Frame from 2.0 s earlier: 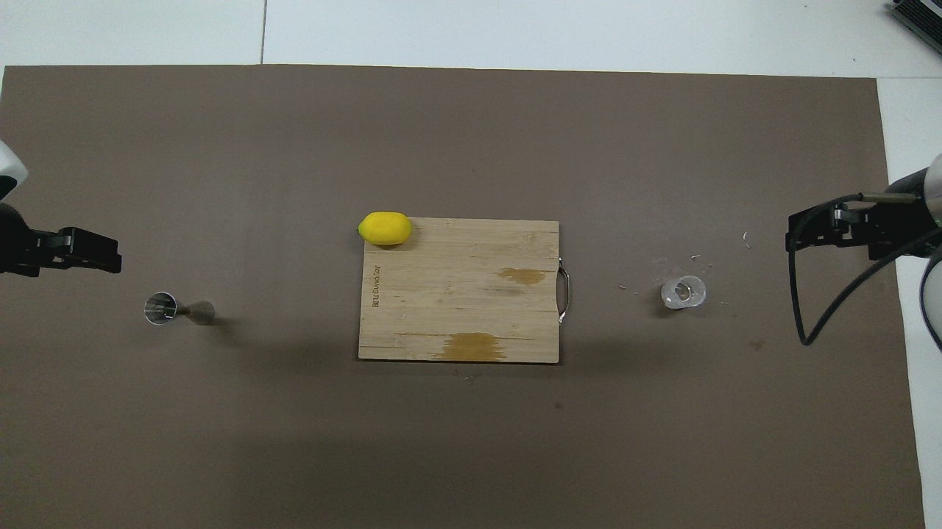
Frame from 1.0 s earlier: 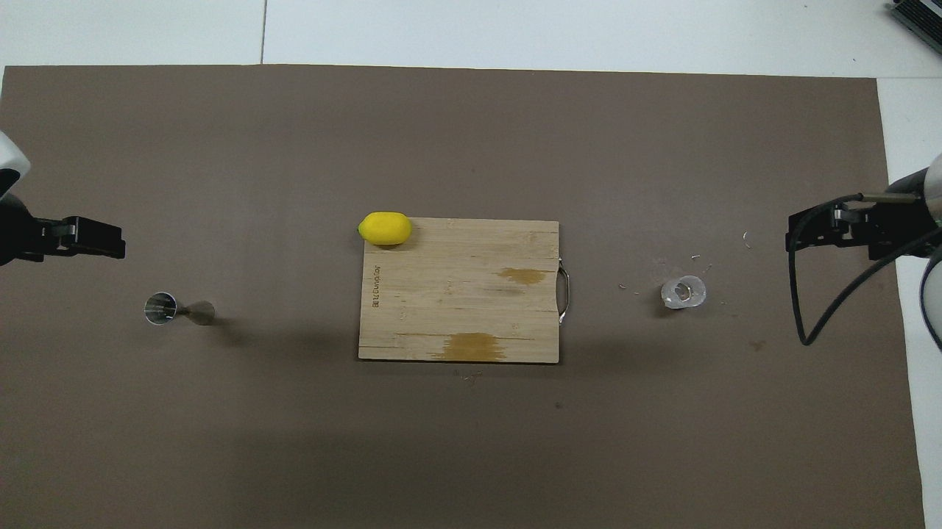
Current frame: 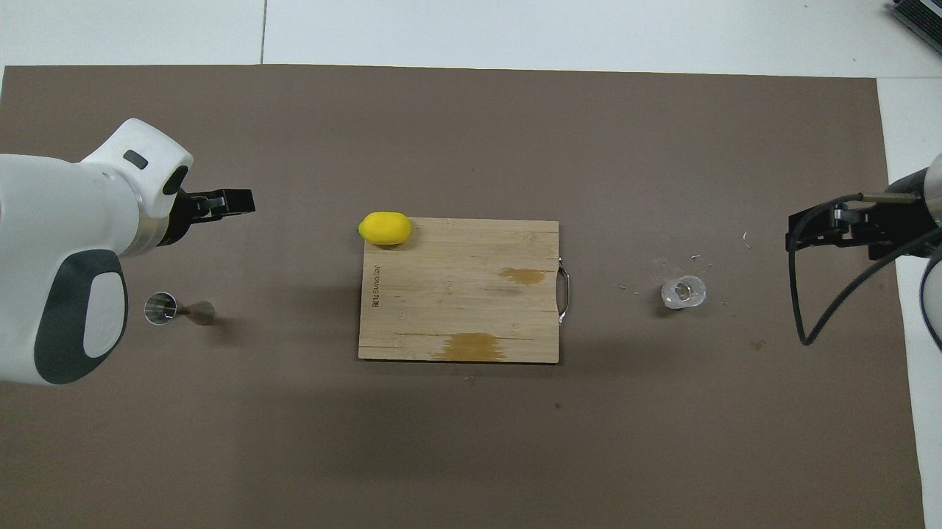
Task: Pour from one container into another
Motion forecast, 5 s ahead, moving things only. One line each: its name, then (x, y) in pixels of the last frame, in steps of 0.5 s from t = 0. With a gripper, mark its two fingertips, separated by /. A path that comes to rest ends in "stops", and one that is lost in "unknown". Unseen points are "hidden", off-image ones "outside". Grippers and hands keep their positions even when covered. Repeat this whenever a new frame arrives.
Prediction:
robot's left gripper: (244, 203)/(181, 215) (242, 215)/(176, 227) (235, 232)/(168, 247) (181, 218)/(124, 239) (121, 243)/(76, 247) (111, 266)/(87, 246) (111, 296)/(114, 261) (112, 326)/(123, 279) (124, 347)/(136, 293) (143, 343)/(149, 287) (163, 338)/(167, 283)

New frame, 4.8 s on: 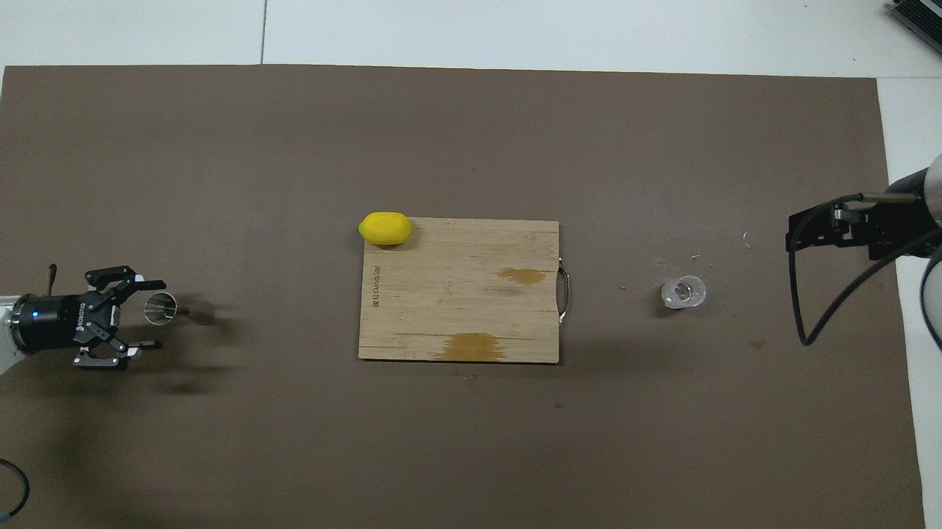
metal jigger: (178, 310) (178, 310) (178, 310) (177, 309) (174, 303) (208, 289) (290, 272) (385, 264) (467, 272) (506, 279) (497, 276)
robot's left gripper: (158, 341)/(163, 286) (163, 334)/(166, 279) (166, 329)/(167, 279) (171, 320)/(170, 286) (167, 315)/(166, 284) (188, 301)/(190, 269) (280, 282)/(284, 249) (385, 270)/(385, 239) (493, 277)/(485, 248) (517, 286)/(505, 257) (510, 285)/(497, 255)
robot's right gripper: (879, 251)/(799, 243) (879, 251)/(799, 244) (879, 251)/(799, 244) (879, 252)/(798, 244) (879, 252)/(798, 244) (879, 252)/(799, 244) (879, 252)/(799, 245) (880, 252)/(799, 245) (881, 252)/(801, 244) (875, 253)/(799, 234) (861, 286)/(799, 239)

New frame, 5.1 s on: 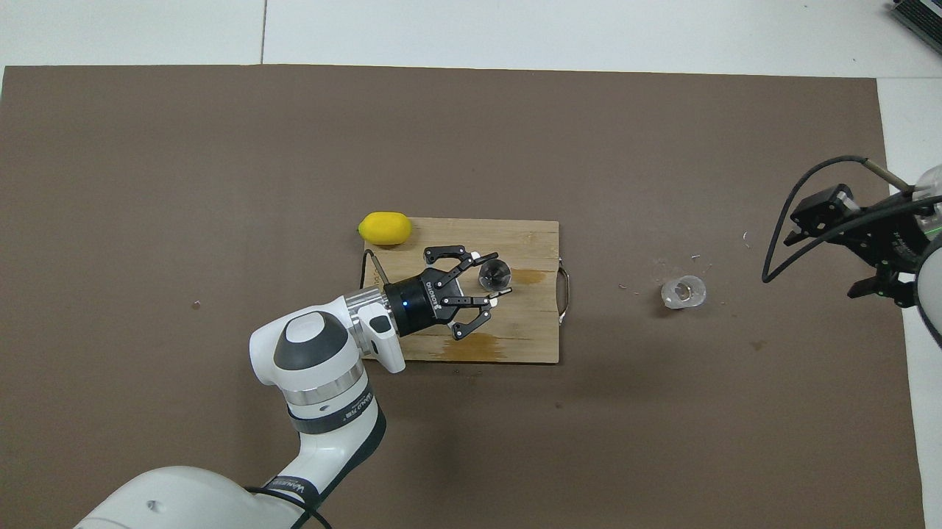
small clear glass: (683, 292) (683, 292) (683, 292) (683, 292) (683, 292) (683, 292) (681, 291) (653, 277) (601, 262) (564, 253) (541, 259)
robot's left gripper: (509, 290)/(494, 252) (498, 298)/(475, 246) (431, 321)/(413, 267) (327, 331)/(320, 276) (227, 333)/(234, 276) (167, 297)/(176, 241) (138, 284)/(136, 230) (106, 296)/(69, 260) (36, 308)/outside (29, 273)/outside (31, 257)/outside
robot's right gripper: (852, 294)/(798, 242) (794, 301)/(761, 248) (754, 298)/(734, 246) (734, 303)/(719, 252) (711, 312)/(698, 264) (695, 312)/(682, 271) (689, 303)/(682, 276) (658, 292)/(652, 263) (605, 276)/(602, 247) (572, 269)/(568, 238) (555, 274)/(547, 243)

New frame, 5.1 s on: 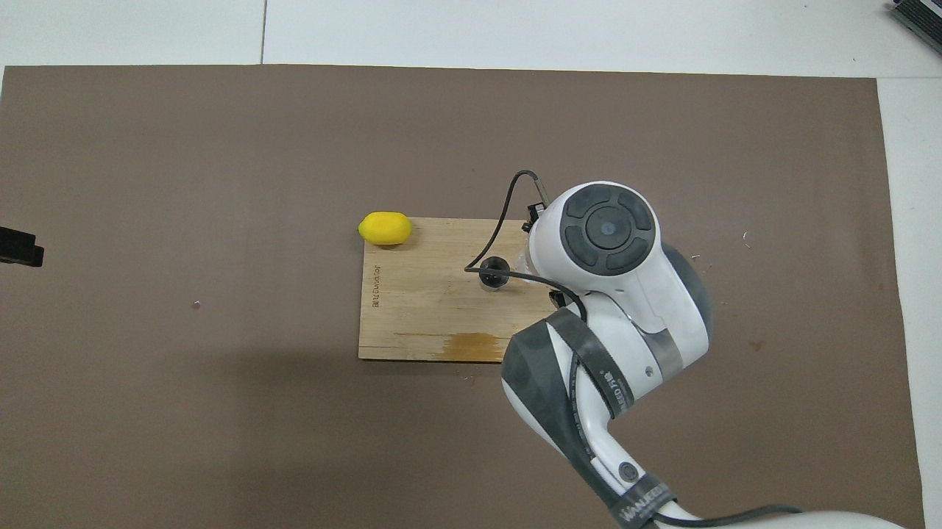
robot's left gripper: (31, 254)/outside (33, 251)/outside (38, 251)/outside (65, 244)/outside (72, 226)/outside (89, 225)/(6, 231) (80, 239)/outside (69, 240)/outside stops
robot's right gripper: (551, 276)/(540, 246) (545, 277)/(531, 248) (551, 260)/(532, 232) (547, 259)/(526, 234) (550, 259)/(527, 236) (545, 259)/(522, 237) (544, 257)/(520, 235) (539, 259)/(514, 238) (532, 262)/(508, 240) (534, 264)/(512, 239) (546, 263)/(530, 234)

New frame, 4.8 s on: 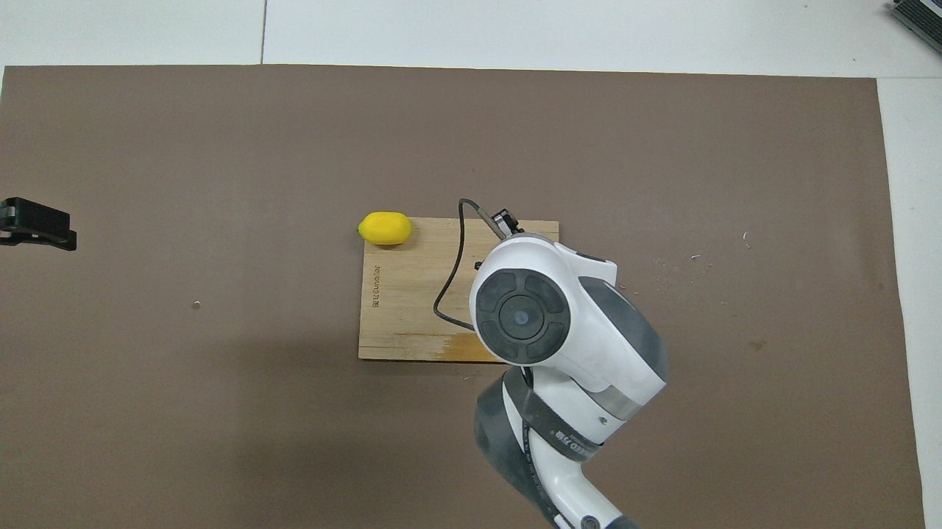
small clear glass: hidden (559, 257) (594, 259) (649, 281) (674, 292) (683, 297) stops
robot's left gripper: (66, 240)/outside (66, 240)/outside (68, 240)/outside (73, 240)/outside (73, 240)/outside (76, 240)/outside (76, 240)/outside (77, 240)/outside (77, 240)/outside (81, 239)/outside (99, 236)/(19, 243)
robot's right gripper: (541, 263)/(523, 236) (556, 266)/(546, 235) (599, 274)/(594, 244) (654, 293)/(648, 265) (690, 304)/(682, 278) (696, 315)/(682, 274) (724, 312)/(705, 260) (743, 310)/(699, 270) (792, 262)/(725, 244) (852, 231)/(774, 215) (850, 253)/(771, 243)

